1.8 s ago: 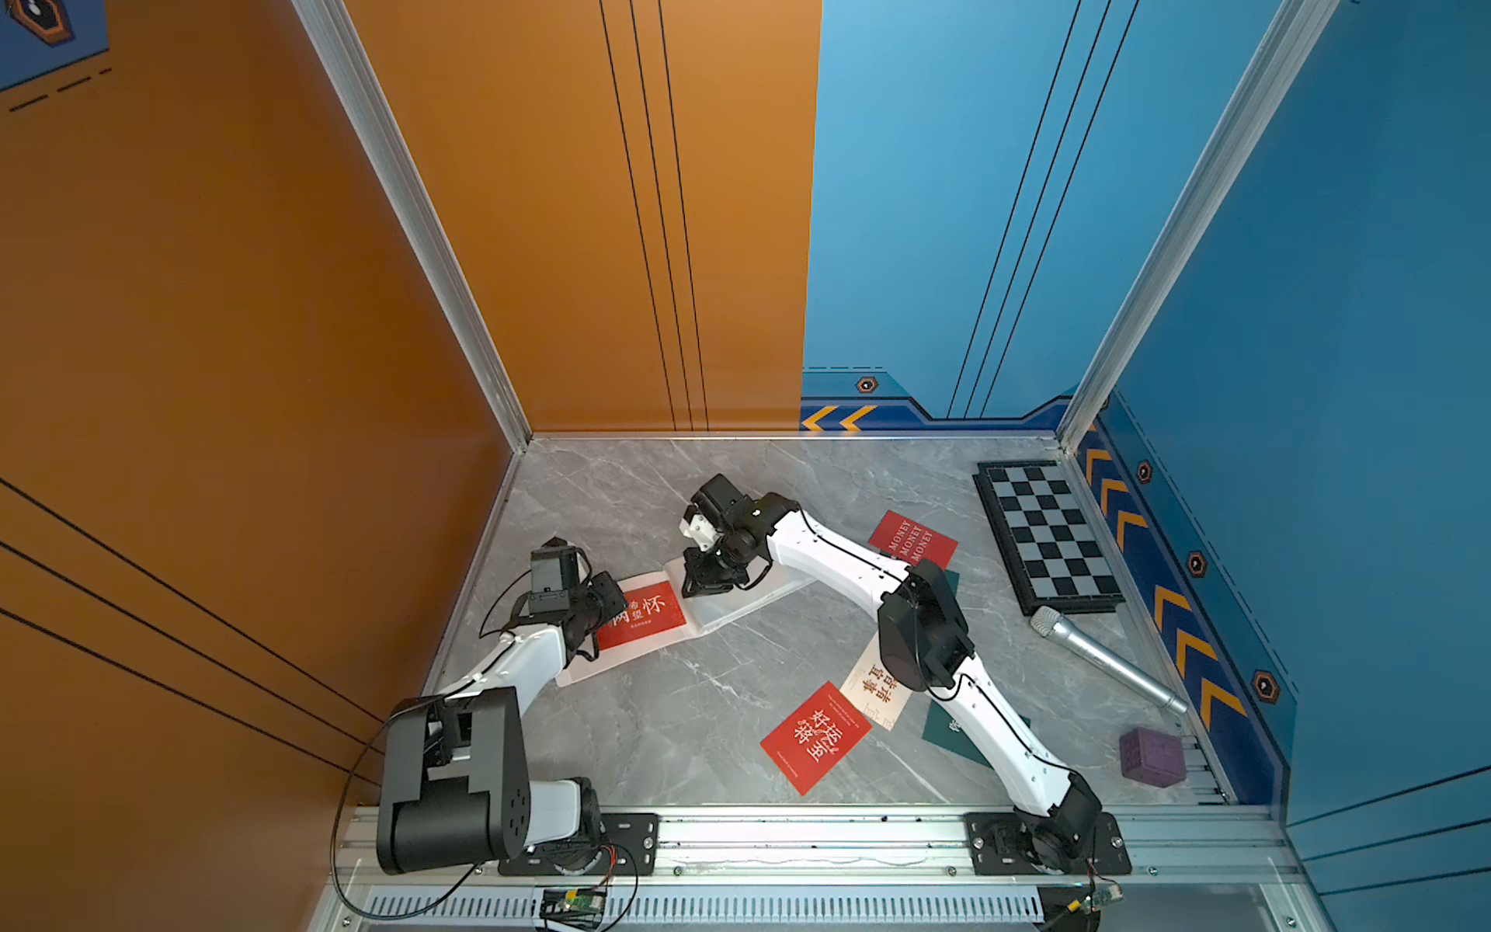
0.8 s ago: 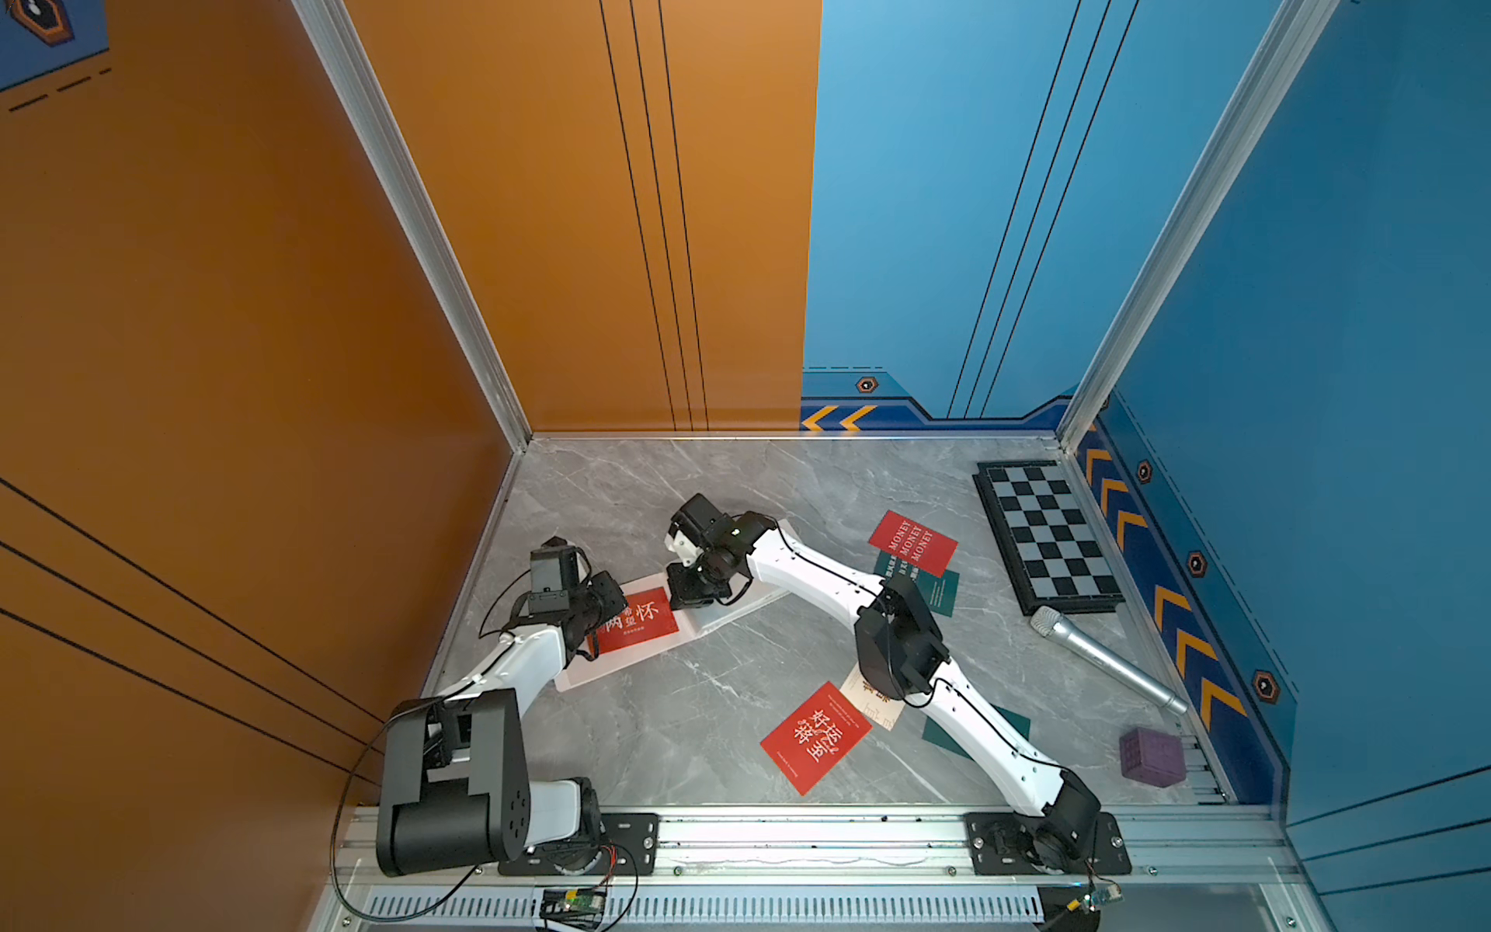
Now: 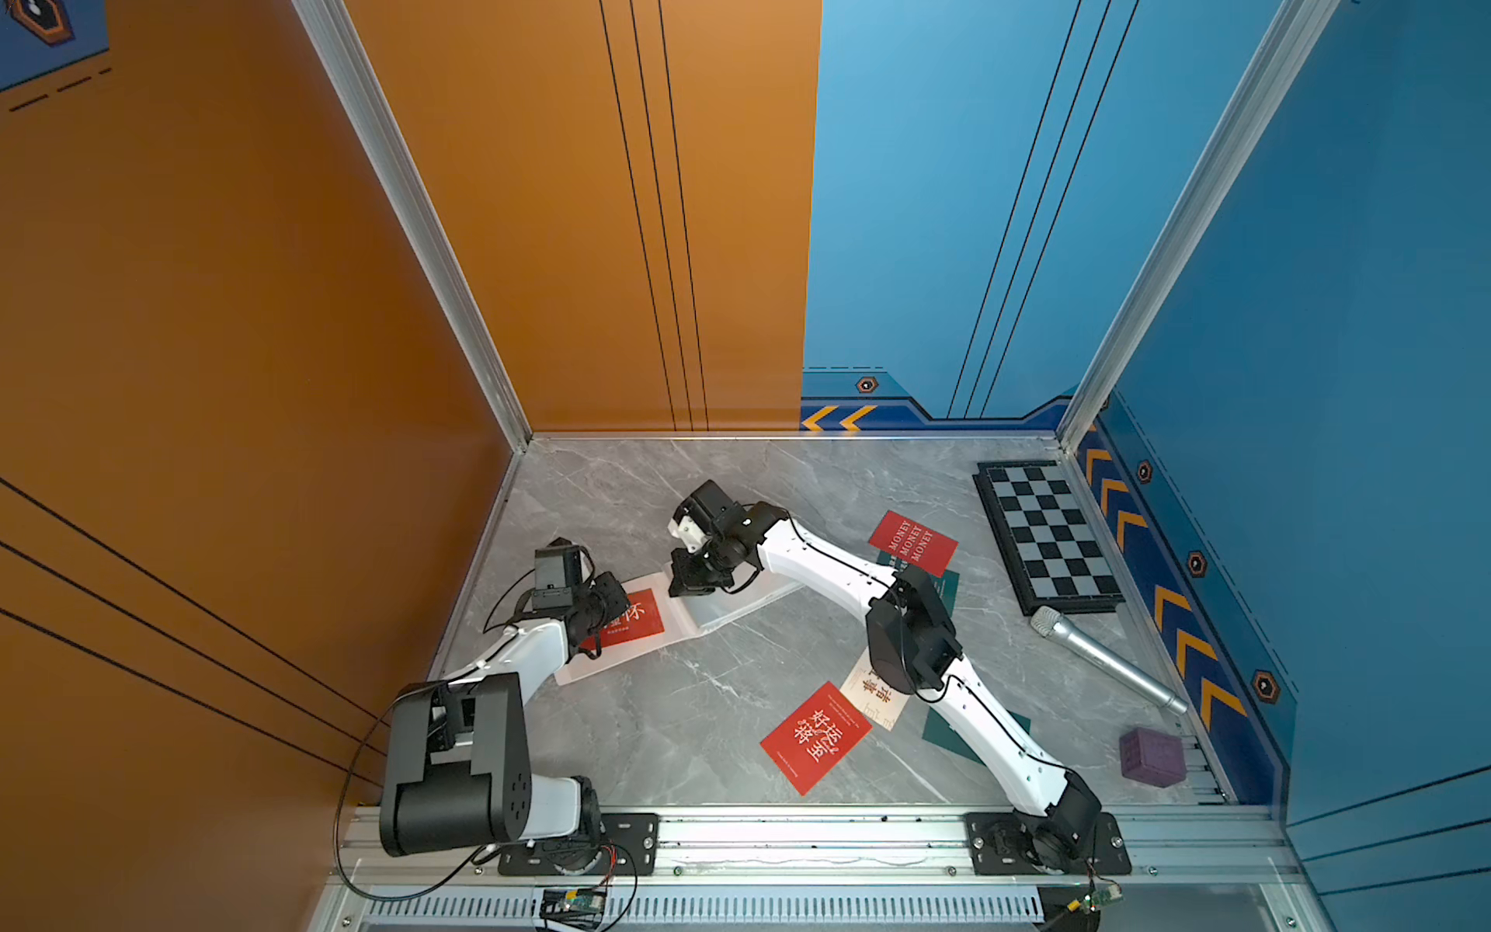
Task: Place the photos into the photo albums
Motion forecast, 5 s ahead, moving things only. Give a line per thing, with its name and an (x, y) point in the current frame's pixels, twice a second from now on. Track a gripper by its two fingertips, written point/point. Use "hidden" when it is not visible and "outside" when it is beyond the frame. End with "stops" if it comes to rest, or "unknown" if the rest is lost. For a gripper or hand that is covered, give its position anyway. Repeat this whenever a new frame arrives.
white photo album with clear sleeves: (676, 603) (676, 604) (677, 605) (679, 596) (678, 580) (674, 571) stops
red card with large horizontal lettering: (617, 622) (617, 622) (616, 625) (611, 612) (606, 589) (605, 570) (606, 562) (606, 562) (609, 562) (615, 562) (623, 563)
robot's left gripper: (614, 598)/(623, 592) (617, 597)/(626, 591) (623, 600)/(632, 595) (624, 600)/(633, 594) (625, 600)/(634, 594) (627, 594)/(636, 589) (655, 588)/(669, 582) (698, 635)/(713, 630) (744, 740)/(766, 737) (774, 773)/(797, 767) (772, 773)/(793, 763)
robot's right gripper: (671, 593)/(672, 593) (668, 589)/(669, 589) (694, 643)/(695, 642) (680, 654)/(681, 654) (654, 621)/(654, 621) (673, 614)/(674, 614) (722, 619)/(723, 619) (799, 635)/(800, 635) (839, 660)/(843, 661) (844, 680)/(848, 681) (847, 688)/(854, 689)

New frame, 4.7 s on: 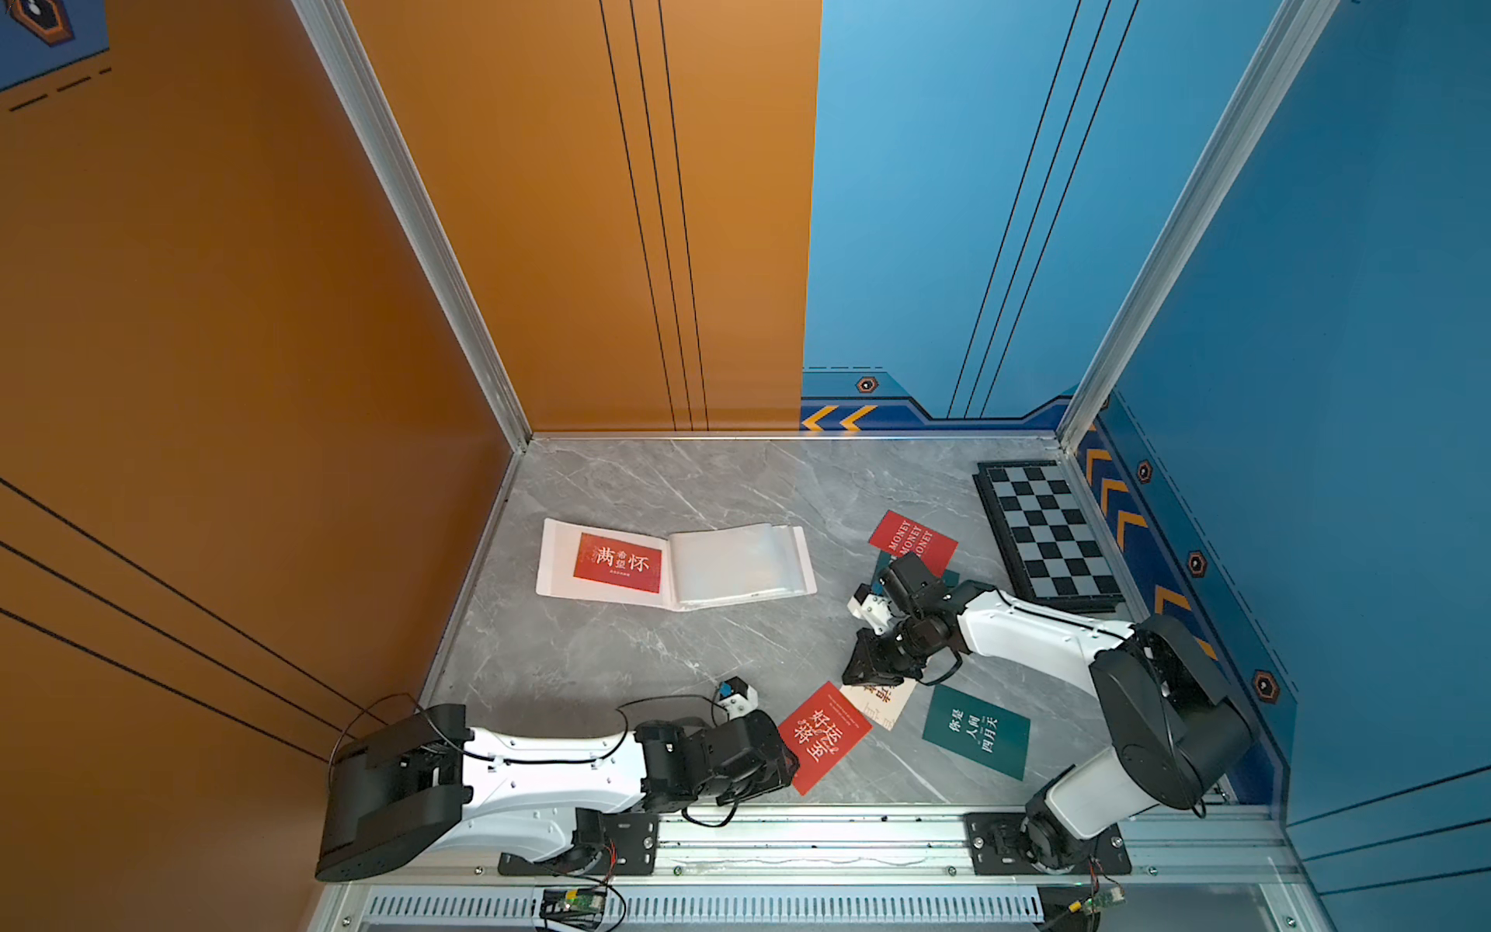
red card with four white characters: (815, 736) (815, 736) (815, 736) (801, 732) (801, 732) (802, 727) (803, 722) (804, 718) (804, 647) (804, 576) (800, 535)
robot's left gripper: (774, 773)/(797, 765) (773, 773)/(794, 762) (778, 772)/(799, 760) (728, 732)/(745, 718) (733, 745)/(753, 732) (767, 748)/(789, 739) (756, 744)/(777, 734) (755, 739)/(776, 730) (731, 722)/(752, 713) (723, 637)/(741, 628) (748, 581)/(762, 573)
robot's right gripper: (844, 681)/(850, 682) (847, 690)/(855, 691) (845, 700)/(853, 701) (826, 696)/(833, 698) (835, 693)/(842, 695) (833, 703)/(841, 705) (828, 686)/(835, 690) (826, 684)/(831, 687) (829, 674)/(829, 674) (849, 567)/(849, 567) (833, 526)/(833, 527)

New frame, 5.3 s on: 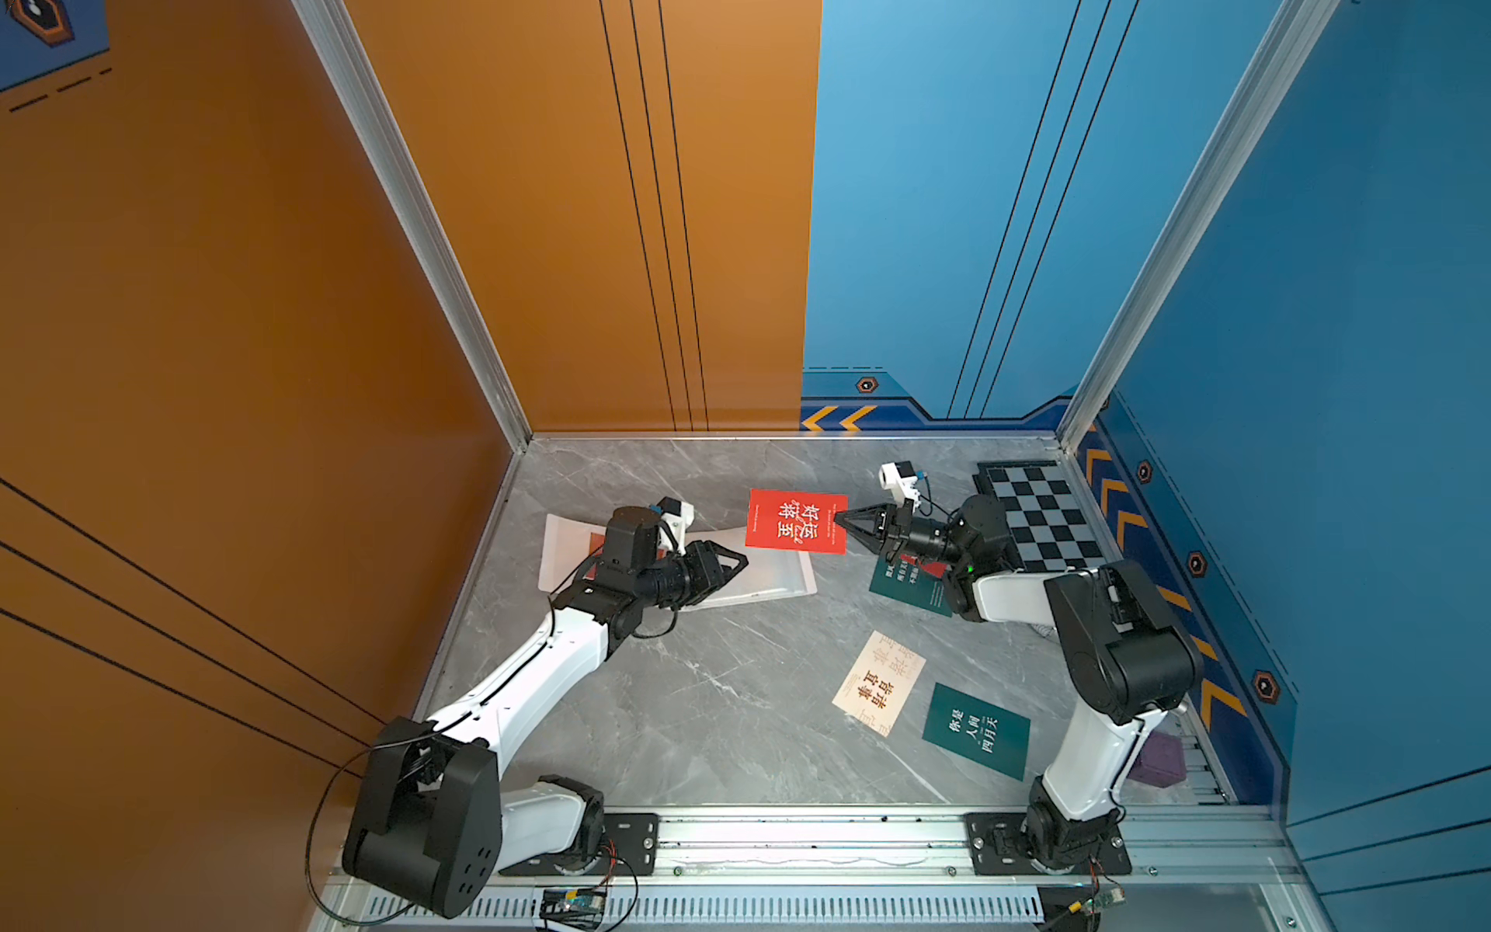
red card with four white characters: (797, 522) (797, 527) (775, 534) (752, 541) (664, 554) (630, 559) (633, 558) (629, 553) (627, 547) stops
robot's left gripper: (733, 570)/(746, 561) (733, 550)/(745, 541) (745, 535)/(751, 531) (737, 534)/(737, 534) (626, 552)/(626, 552) (602, 564)/(602, 564) (615, 555)/(615, 555) (617, 549)/(617, 549) (616, 540)/(616, 540) (625, 542)/(625, 542) (620, 530)/(620, 530)
robot's right gripper: (835, 518)/(835, 519) (833, 524)/(833, 524) (823, 531)/(823, 531) (819, 549)/(821, 553) (828, 575)/(835, 578) (829, 583)/(836, 586) (829, 588)/(836, 591) (830, 596)/(838, 600) stops

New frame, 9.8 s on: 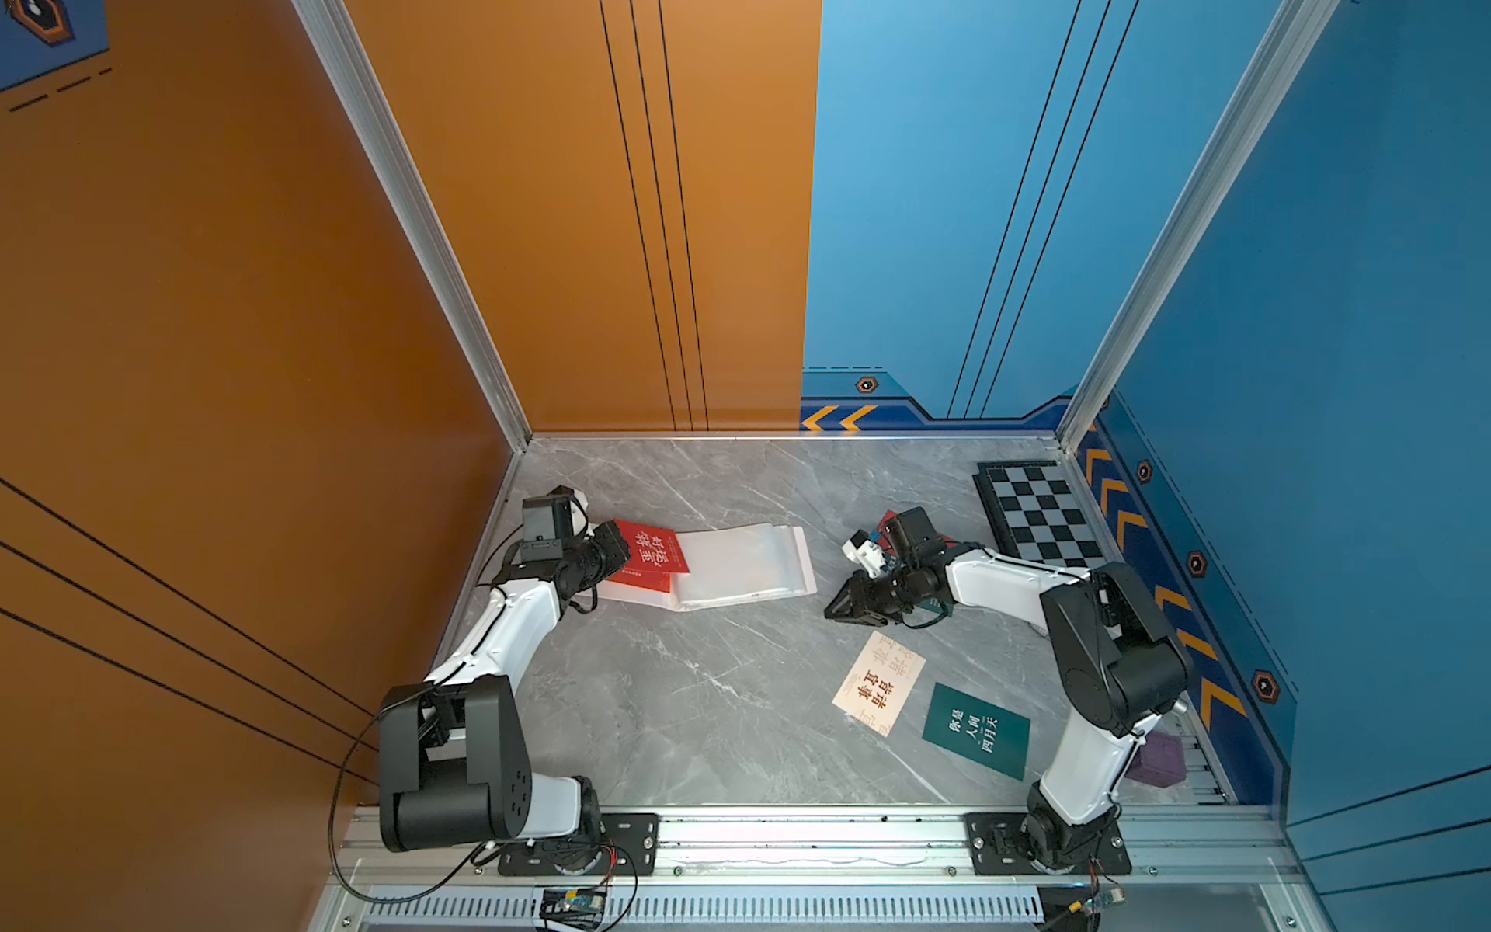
red card with four white characters: (645, 548) (634, 544) (629, 540) (631, 539) (635, 549) (633, 548) (638, 545) (641, 552) (649, 556) (667, 565) (695, 571)
robot's left gripper: (626, 545)/(626, 545) (614, 542)/(614, 542) (614, 530)/(614, 530) (606, 527)/(606, 527) (621, 547)/(621, 547) (612, 544)/(612, 544) (620, 534)/(620, 534) (619, 541)/(619, 541) (622, 547)/(622, 547) (641, 556)/(641, 556) (671, 566)/(675, 564)

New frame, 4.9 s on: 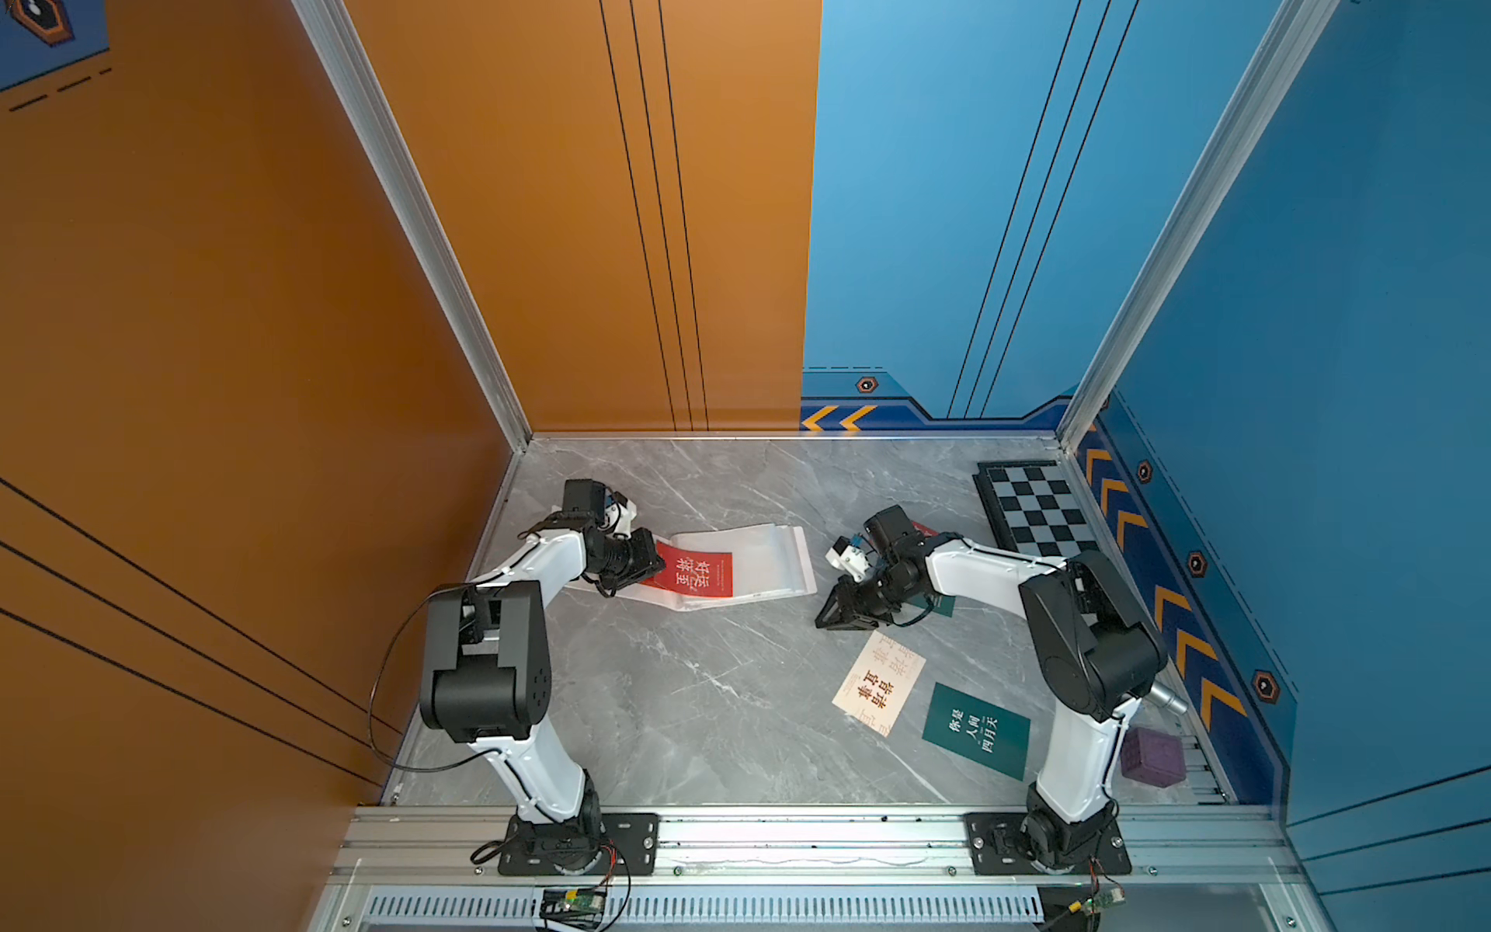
white photo album with clear sleeves: (678, 566) (693, 568) (710, 572) stops
red card with large horizontal lettering: (634, 562) (645, 567) (666, 574) (669, 585) (670, 585) (671, 583) (671, 582) (673, 581) (679, 576) (676, 579) (668, 588)
red card with four white characters: (690, 571) (717, 573) (719, 569) (727, 574) (728, 576) (727, 578) (728, 578) (745, 573) (767, 569) stops
robot's left gripper: (663, 566)/(665, 565) (680, 572)/(697, 565) (667, 566)/(697, 555) (674, 577)/(704, 565) (677, 579)/(706, 567) (683, 576)/(704, 566) (683, 570)/(684, 570) (703, 578)/(703, 578) (731, 577)/(734, 576) (722, 554)/(734, 551) (738, 581)/(738, 581)
robot's right gripper: (817, 625)/(826, 627) (817, 625)/(826, 627) (817, 625)/(826, 627) (776, 595)/(783, 597) (718, 586)/(725, 588) (722, 585)/(729, 586) (728, 564)/(736, 566) (764, 564)/(772, 566) (820, 559)/(829, 563) (819, 571)/(828, 575) (810, 571)/(819, 575)

